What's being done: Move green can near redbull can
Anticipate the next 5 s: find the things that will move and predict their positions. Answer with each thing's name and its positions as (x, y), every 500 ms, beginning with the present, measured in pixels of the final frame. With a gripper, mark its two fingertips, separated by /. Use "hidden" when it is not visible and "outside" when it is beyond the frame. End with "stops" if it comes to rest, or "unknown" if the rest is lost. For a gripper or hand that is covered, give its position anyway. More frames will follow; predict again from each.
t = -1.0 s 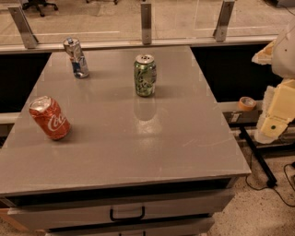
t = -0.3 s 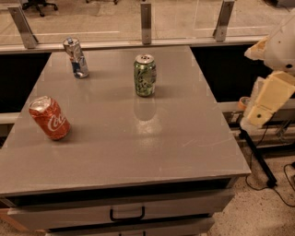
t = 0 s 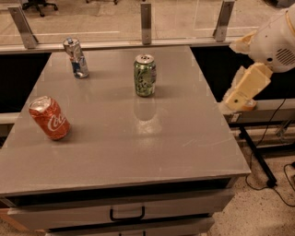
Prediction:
green soda can: (145, 76) (145, 76) (145, 76) (145, 76) (144, 74) (142, 72) (140, 69) (127, 58) (113, 53) (105, 57) (95, 59)
robot gripper with yellow fingers: (224, 110)/(231, 46) (193, 99)/(208, 47) (175, 96)/(194, 49) (159, 97)/(184, 59) (148, 93)/(170, 62) (138, 85)/(155, 61) (128, 77)/(140, 60) (116, 66)/(127, 49) (103, 60)/(113, 45) (95, 64)/(105, 48) (84, 66)/(95, 51)

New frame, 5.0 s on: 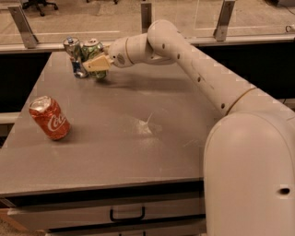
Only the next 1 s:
robot gripper with yellow fingers: (84, 66)/(95, 51) (84, 71)/(99, 52) (93, 77)/(120, 46)

